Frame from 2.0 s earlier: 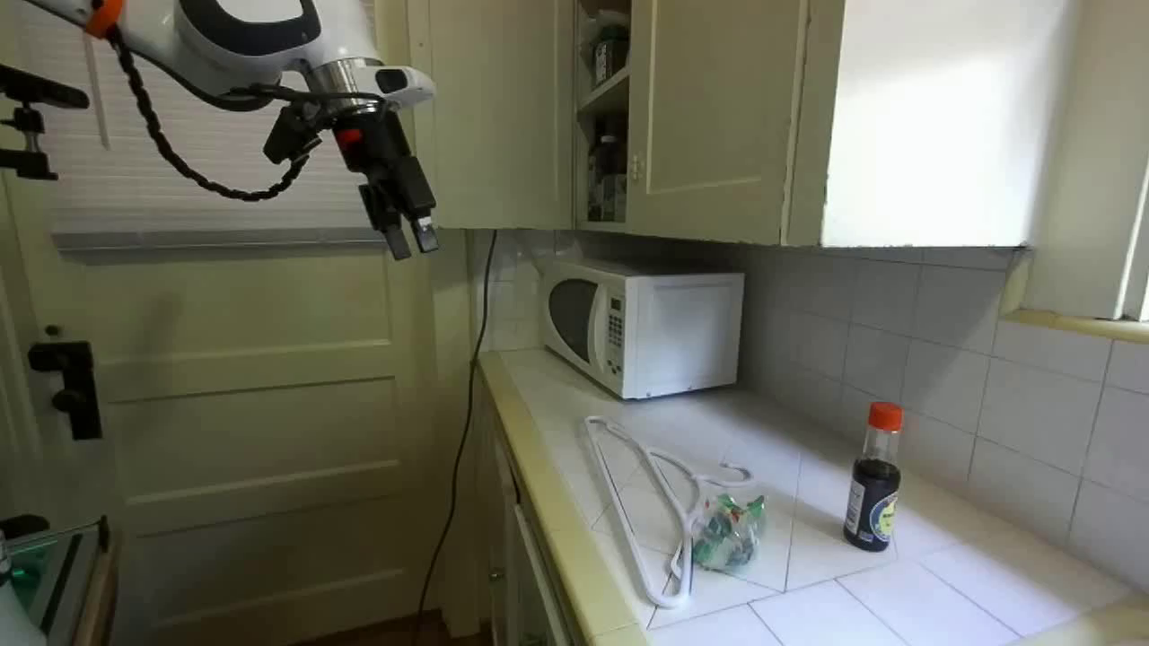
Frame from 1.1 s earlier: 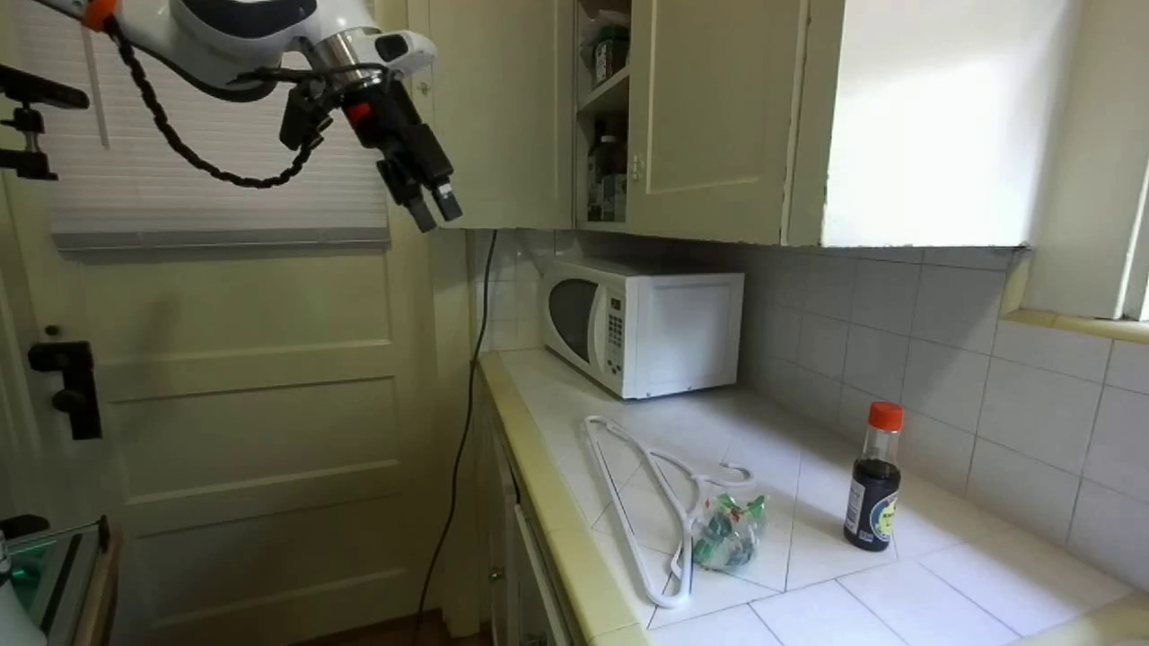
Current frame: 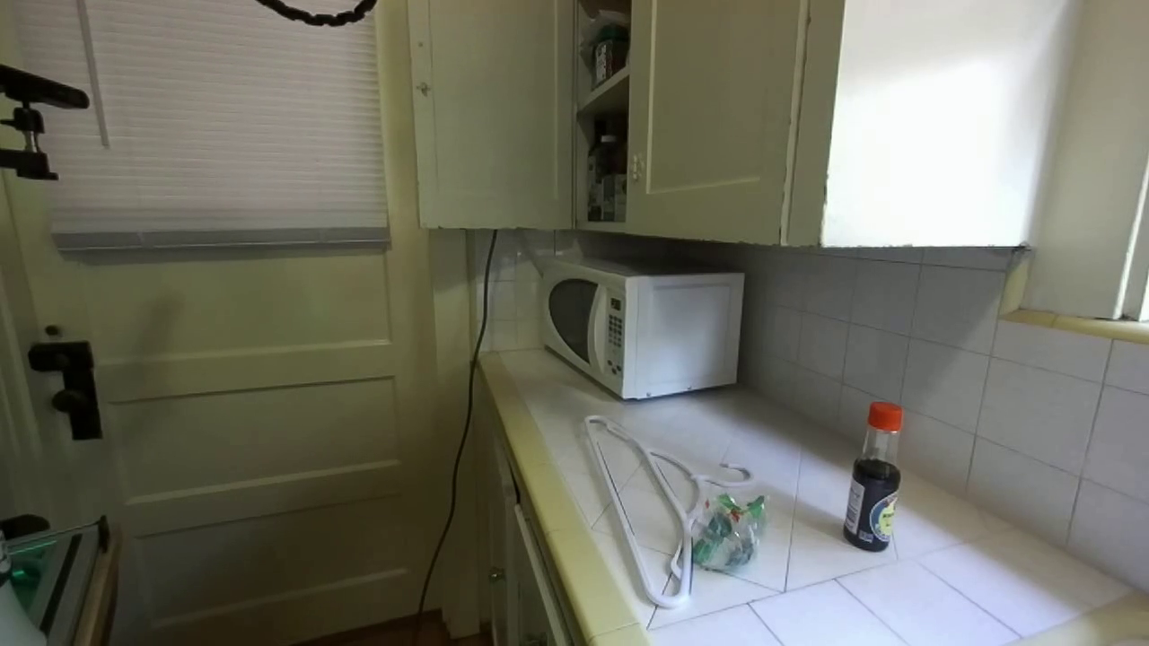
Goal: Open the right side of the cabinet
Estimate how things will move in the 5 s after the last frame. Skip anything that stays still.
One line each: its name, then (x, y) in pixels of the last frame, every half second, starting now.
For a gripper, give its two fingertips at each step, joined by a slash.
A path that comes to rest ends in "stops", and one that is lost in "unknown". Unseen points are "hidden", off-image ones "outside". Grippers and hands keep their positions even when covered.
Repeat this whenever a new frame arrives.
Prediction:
cream cabinet door: (715, 117) (715, 117) (715, 117) (715, 117) (715, 117) (715, 117) (715, 117) (715, 117) (708, 117) (677, 117) (619, 118)

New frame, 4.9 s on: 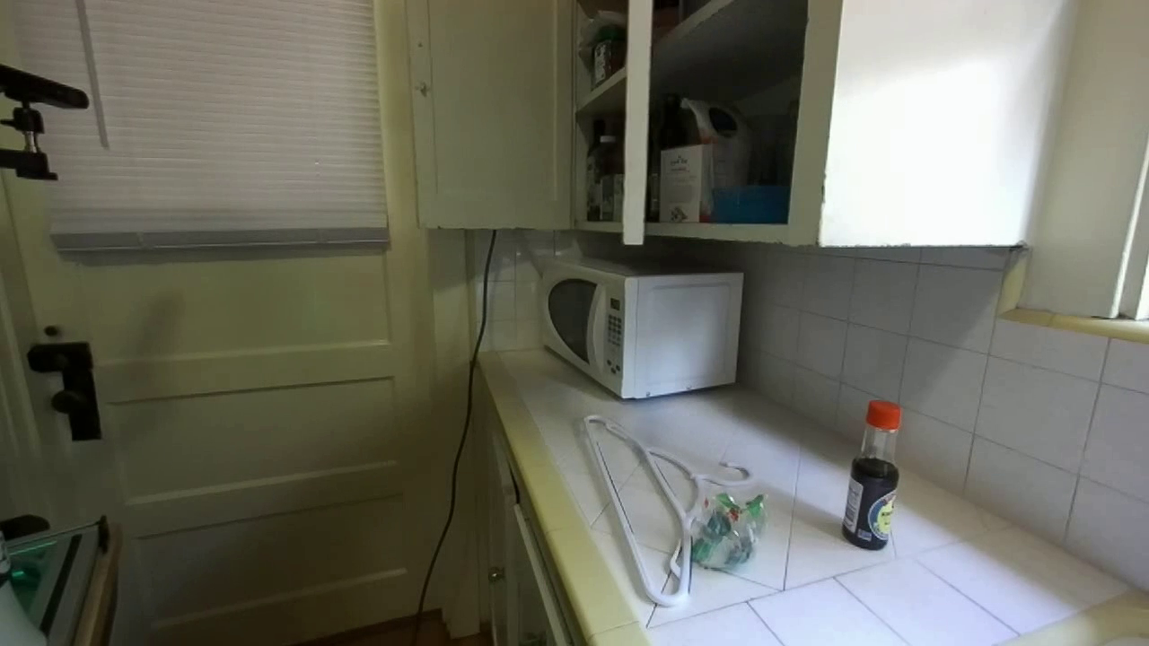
cream cabinet door: (637, 118) (567, 117) (532, 117) (520, 117) stops
gripper: outside outside (372, 6)/(343, 31) outside outside outside/(583, 45) (662, 27)/(606, 97) (662, 44)/(602, 109) (708, 89)/(647, 145) (735, 142)/(687, 188) (741, 160)/(697, 202)

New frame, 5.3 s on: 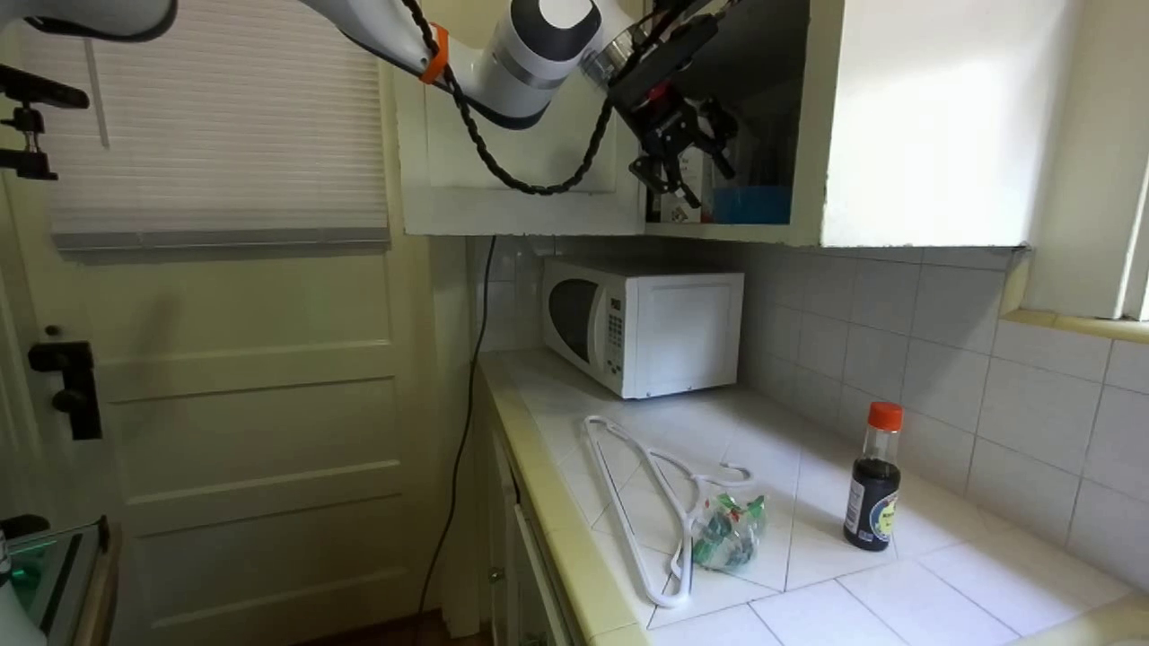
blue plastic bowl: (752, 206) (754, 199) (745, 171) (680, 170) (613, 268) (645, 327) (682, 360) (671, 385) (660, 410) (654, 438) (663, 466)
gripper: (731, 178)/(700, 206) (720, 200)/(716, 204) (717, 179)/(716, 181) (639, 177)/(637, 179) (556, 274)/(554, 275) (610, 331)/(607, 332) (643, 390)/(640, 392) (622, 426)/(620, 426) (624, 411)/(622, 412) (615, 430)/(613, 430) (629, 457)/(626, 458)

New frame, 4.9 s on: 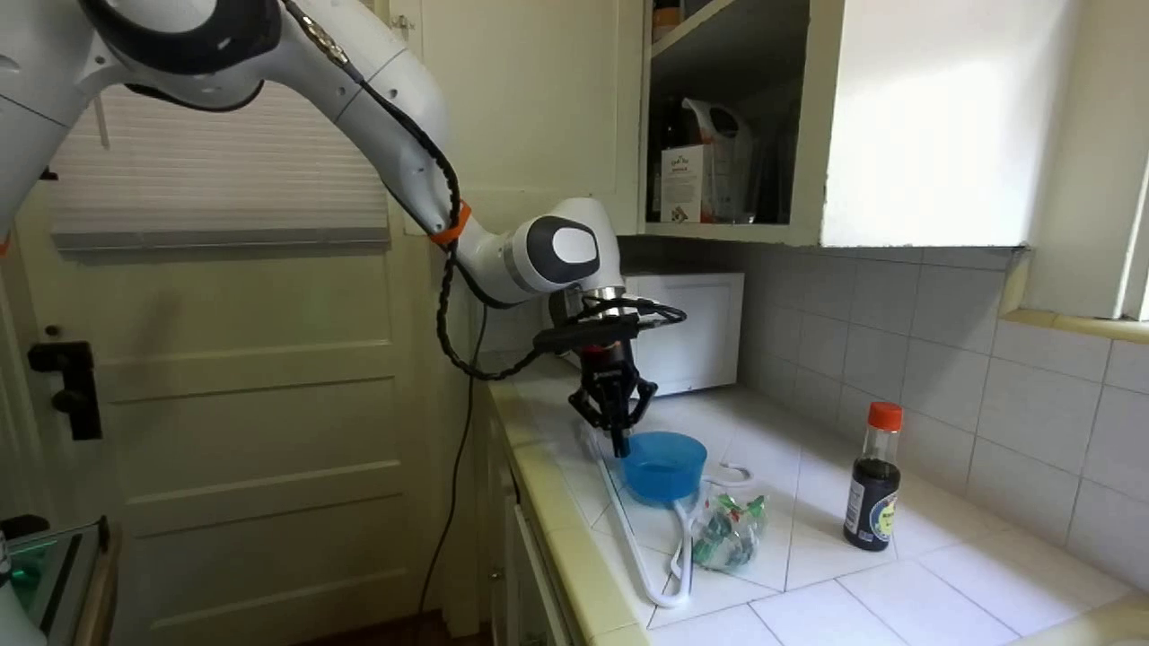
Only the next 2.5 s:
gripper: (626, 455)/(624, 455) (633, 456)/(606, 458) (644, 417)/(593, 426) (622, 395)/(580, 403) (575, 406)/(537, 404) (458, 408)/(421, 410)

